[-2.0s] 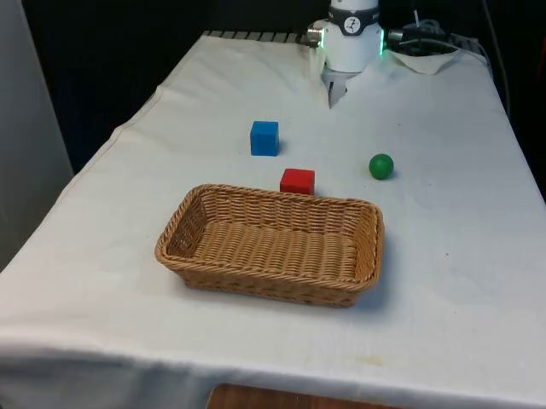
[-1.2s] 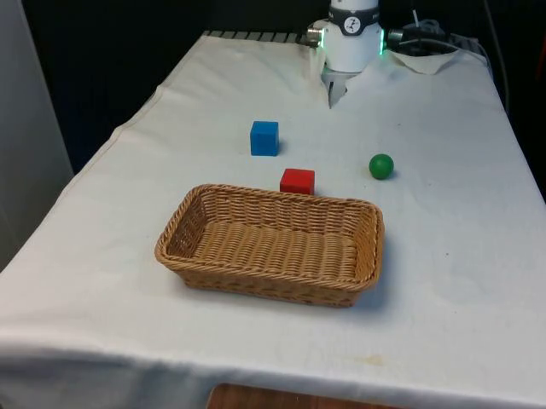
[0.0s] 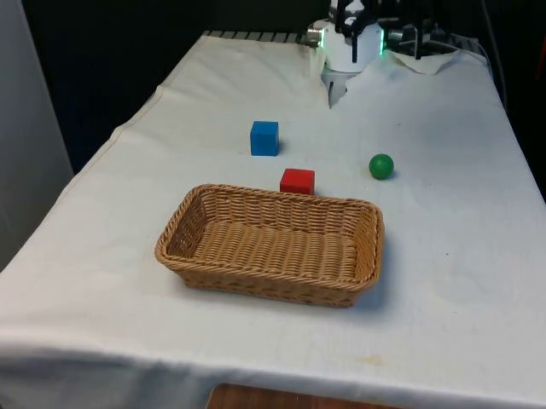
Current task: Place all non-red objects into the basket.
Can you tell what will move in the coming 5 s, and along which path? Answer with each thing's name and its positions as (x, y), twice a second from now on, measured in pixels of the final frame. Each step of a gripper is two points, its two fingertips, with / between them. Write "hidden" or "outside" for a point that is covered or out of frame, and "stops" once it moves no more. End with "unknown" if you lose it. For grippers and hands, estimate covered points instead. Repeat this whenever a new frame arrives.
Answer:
green ball: (381, 166) (381, 166) (381, 166) (381, 166) (381, 166) (381, 166) (379, 166) (375, 159) (375, 141) (369, 114) (352, 90)
black two-finger gripper: (355, 61)/(418, 58) (350, 85)/(410, 84) (345, 110)/(403, 111) (344, 130)/(400, 132) (346, 145)/(401, 148) (348, 159)/(403, 162) (354, 169)/(398, 172) (361, 167)/(390, 168) (360, 150)/(391, 151) (354, 124)/(385, 124) (336, 101)/(368, 101)

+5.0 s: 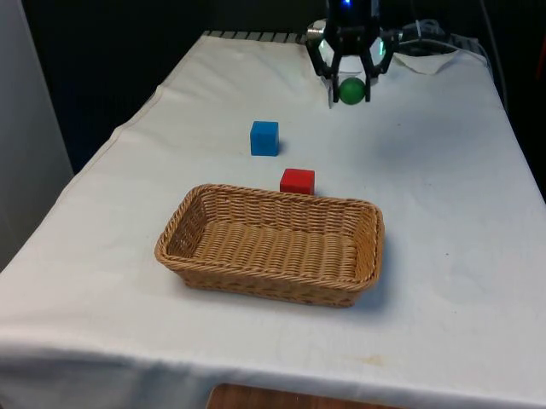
green ball: (352, 90) (333, 96) (318, 115) (315, 145) (316, 185) (320, 230) (325, 252) stops
black two-finger gripper: (336, 101)/(368, 101) (316, 106)/(349, 107) (300, 125)/(335, 127) (296, 156)/(331, 159) (297, 195)/(333, 199) (300, 237)/(337, 243) (295, 244)/(343, 252) (283, 220)/(342, 229) (272, 197)/(340, 206) (270, 154)/(338, 160) (274, 102)/(343, 104)

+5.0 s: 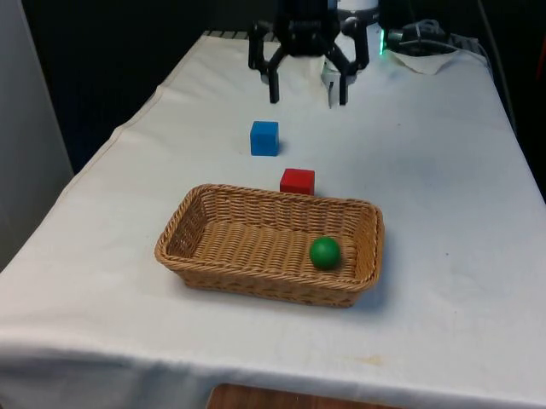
black two-finger gripper: (274, 102)/(343, 104) (278, 70)/(346, 69) (276, 66)/(340, 67) (273, 77)/(334, 78) (259, 82)/(317, 81) (246, 90)/(300, 88) (235, 97)/(287, 96) (236, 112)/(286, 112) (243, 116)/(292, 116) (244, 125)/(292, 124) (245, 134)/(293, 132)

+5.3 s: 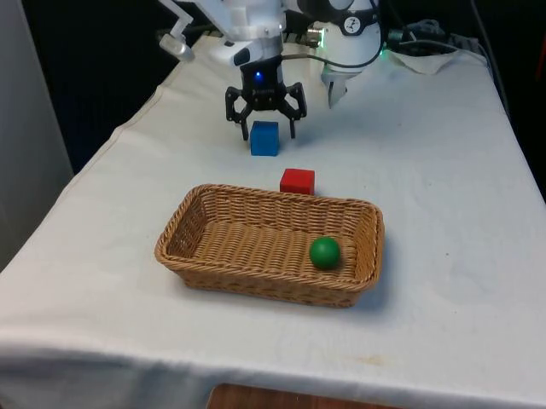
blue cube: (264, 138) (265, 132) (265, 126) (265, 120) (260, 114) (254, 107) (250, 98) (246, 90) (242, 96) (251, 136) (259, 176)
black two-finger gripper: (246, 139)/(293, 137) (247, 135)/(290, 133) (249, 132)/(286, 130) (251, 129)/(282, 126) (245, 122)/(277, 120) (239, 116)/(272, 114) (234, 109)/(268, 105) (228, 102)/(265, 98) (223, 108)/(263, 104) (231, 148)/(271, 145) (239, 188)/(280, 186)

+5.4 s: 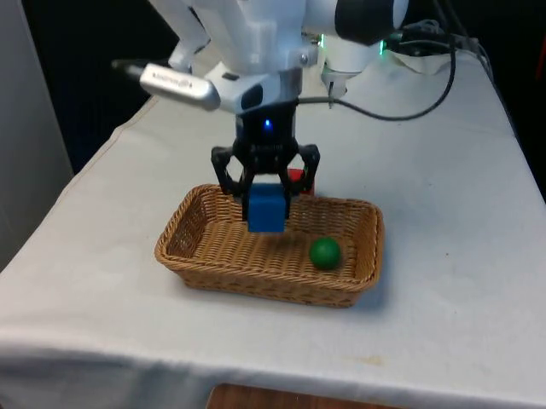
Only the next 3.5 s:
blue cube: (266, 208) (261, 239) stops
black two-finger gripper: (245, 220)/(287, 218) (241, 251)/(282, 249) (226, 245)/(293, 242) (219, 228)/(288, 223) (212, 192)/(283, 187) (212, 157)/(284, 151) (213, 126)/(284, 119) (215, 109)/(284, 103)

